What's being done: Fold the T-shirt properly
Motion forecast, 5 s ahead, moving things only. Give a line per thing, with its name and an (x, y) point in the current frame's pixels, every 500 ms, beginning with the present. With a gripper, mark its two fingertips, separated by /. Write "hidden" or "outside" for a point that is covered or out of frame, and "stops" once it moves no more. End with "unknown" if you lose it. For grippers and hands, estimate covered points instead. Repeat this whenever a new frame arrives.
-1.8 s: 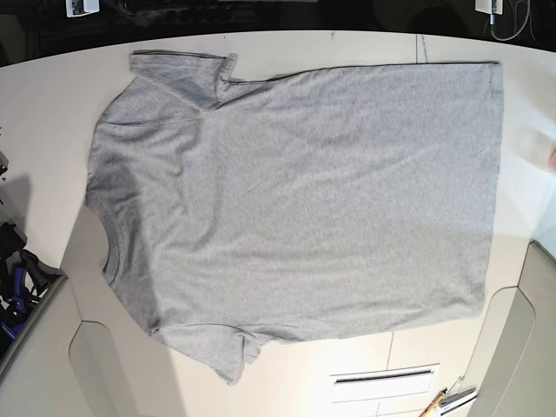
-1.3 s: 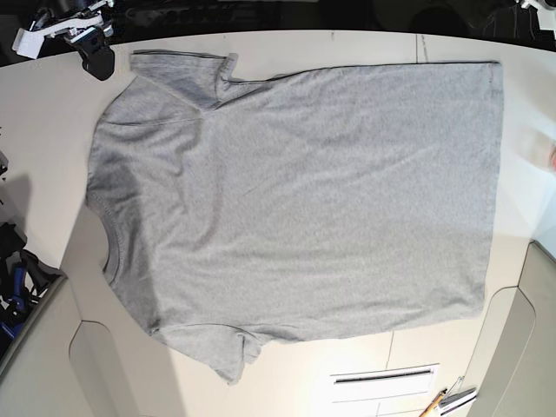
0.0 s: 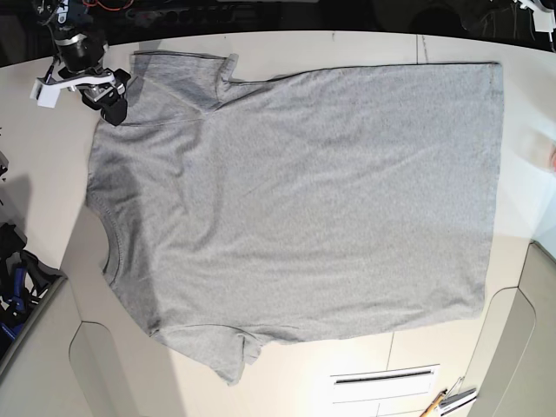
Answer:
grey T-shirt: (294, 207) (294, 207) (294, 207) (294, 207) (291, 205) (286, 201) (280, 195) (278, 201) (278, 211) (278, 215) (278, 221)
robot's left gripper: (471, 25)/(464, 27) (495, 38)/(487, 40) (503, 76)/(495, 79) (519, 82)/(507, 88) (490, 77)/(480, 82) (480, 76)/(478, 77) (469, 72)/(467, 73) (478, 95)/(477, 95) (488, 145)/(486, 145) stops
robot's right gripper: (112, 117)/(95, 103) (121, 106)/(121, 106) (121, 107)/(121, 106) (121, 106)/(121, 106) (121, 106)/(121, 106) (109, 103)/(109, 103) (99, 84)/(99, 84) (88, 107)/(88, 107) (104, 174)/(103, 174) (109, 177)/(108, 177) (109, 180)/(108, 180)

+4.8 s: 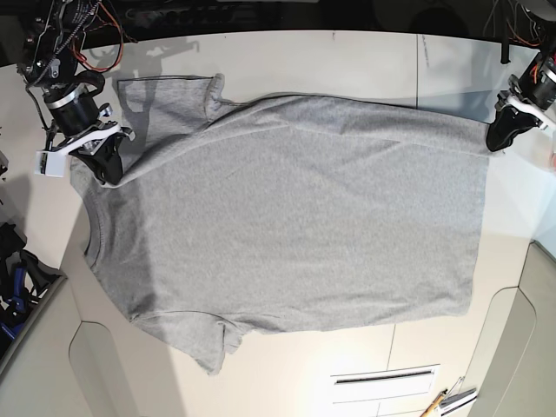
grey T-shirt: (278, 217) (278, 226) (278, 236) (278, 242) (279, 244) (280, 246) (281, 248) (281, 247) (281, 247) (279, 229) (276, 206)
robot's left gripper: (490, 147)/(488, 147) (492, 149)/(490, 149) (498, 162)/(496, 162) (500, 166)/(498, 166) (491, 179)/(489, 179) (500, 182)/(498, 182) (507, 189)/(496, 189) (503, 199)/(487, 198) (462, 186)/(461, 185) (461, 162)/(460, 162) (456, 131)/(455, 131)
robot's right gripper: (108, 178)/(108, 178) (106, 201)/(106, 201) (102, 222)/(102, 222) (97, 242)/(97, 242) (107, 244)/(106, 244) (115, 260)/(115, 260) (122, 263)/(106, 259) (113, 281)/(101, 278) (101, 241)/(101, 241) (103, 211)/(103, 211) (81, 170)/(81, 170)

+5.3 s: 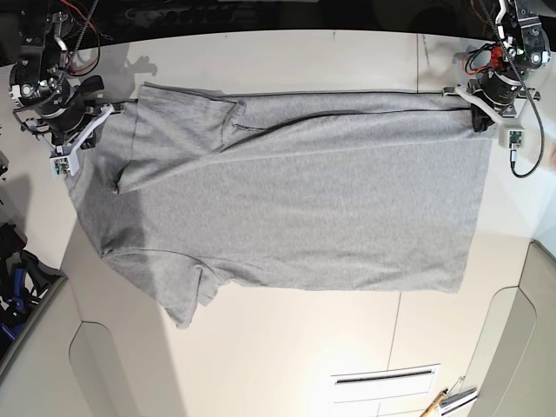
grey T-shirt: (275, 193) (272, 173) (271, 168) stops
robot's left gripper: (453, 110)/(452, 109) (450, 84)/(449, 84) (448, 77)/(447, 77) (450, 80)/(449, 80) (451, 106)/(450, 106) (466, 173)/(446, 167) (464, 169)/(445, 163) (464, 174)/(445, 169) (488, 234)/(465, 233) (460, 255)/(438, 255) (457, 254)/(436, 255)
robot's right gripper: (83, 146)/(83, 146) (67, 132)/(67, 132) (66, 123)/(66, 123) (64, 128)/(64, 128) (61, 143)/(61, 143) (61, 225)/(40, 226) (83, 244)/(66, 240) (101, 222)/(100, 222) stops

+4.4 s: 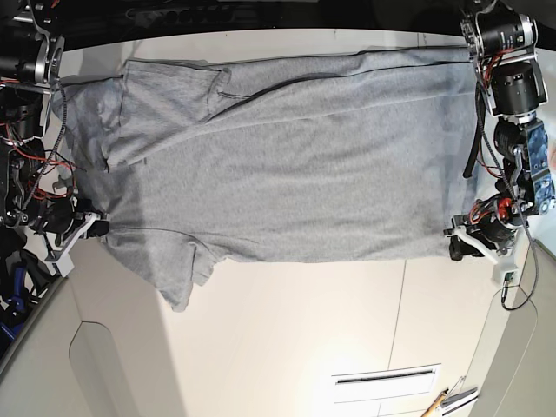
grey T-shirt: (270, 165) (271, 166) (272, 166) (273, 159) (271, 135) (267, 122) (266, 121) (266, 121) (266, 119) (270, 116) (273, 114)
robot's left gripper: (463, 256)/(441, 256) (459, 256)/(437, 258) (445, 253)/(444, 253) (468, 252)/(467, 252) (491, 186)/(490, 186) (486, 152)/(485, 152) (487, 152)/(473, 148) (487, 166)/(472, 160) stops
robot's right gripper: (101, 222)/(100, 222) (101, 222)/(100, 222) (102, 224)/(101, 224) (94, 231)/(93, 232) (65, 193)/(64, 193) (67, 153)/(65, 153) (67, 194)/(51, 196) (129, 215)/(109, 218) (155, 210)/(154, 210) (173, 175)/(172, 176) (205, 113)/(205, 113)

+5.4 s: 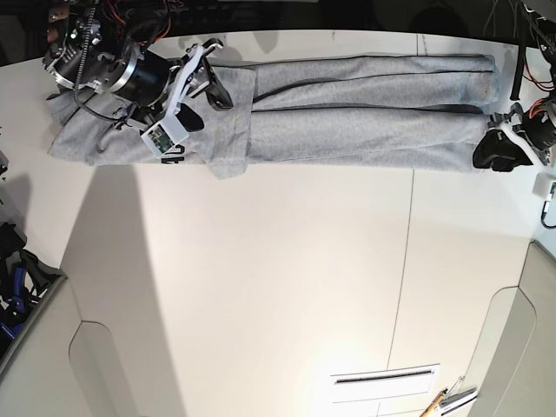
grey T-shirt: (273, 114) (273, 114) (273, 114) (273, 114) (273, 114) (273, 114) (267, 115) (238, 115) (222, 115) (209, 114) (211, 110)
robot's left gripper: (491, 167)/(470, 159) (537, 160)/(517, 157) (519, 125)/(500, 127) (507, 116)/(495, 122) (490, 114)/(479, 120) (474, 113)/(469, 114) (468, 144)/(466, 143) (357, 129)/(356, 128) (255, 118)/(254, 116) (251, 135)/(242, 123) (252, 136)/(241, 123)
robot's right gripper: (218, 110)/(193, 127) (173, 130)/(146, 142) (163, 141)/(136, 153) (163, 142)/(137, 153) (164, 142)/(137, 153) (164, 142)/(137, 153) (145, 143)/(118, 153) (59, 143)/(34, 144) stops

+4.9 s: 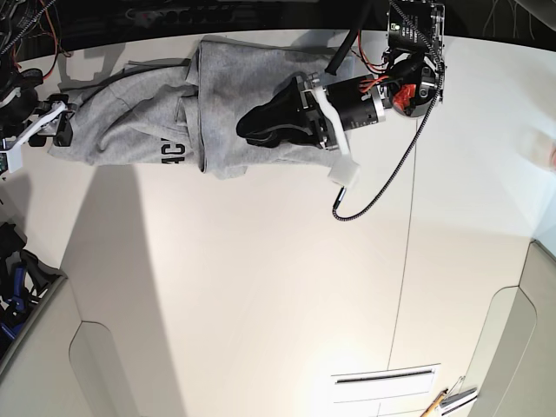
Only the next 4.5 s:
grey T-shirt: (211, 110) (211, 110) (213, 110) (220, 113) (246, 114) (277, 108) (288, 106) stops
robot's left gripper: (252, 137)/(241, 124) (253, 135)/(242, 123) (254, 135)/(242, 122) (335, 134)/(334, 133) (369, 120)/(368, 120) (369, 121)/(368, 120) (369, 121)/(368, 120) (369, 124)/(368, 123) stops
robot's right gripper: (61, 142)/(39, 142) (57, 151)/(34, 147) (80, 142)/(66, 135) (76, 150)/(75, 150) (161, 177)/(160, 178) (290, 141)/(288, 143) (327, 117)/(326, 119) (355, 101)/(340, 122) (302, 149)/(302, 149) (289, 102)/(289, 103)

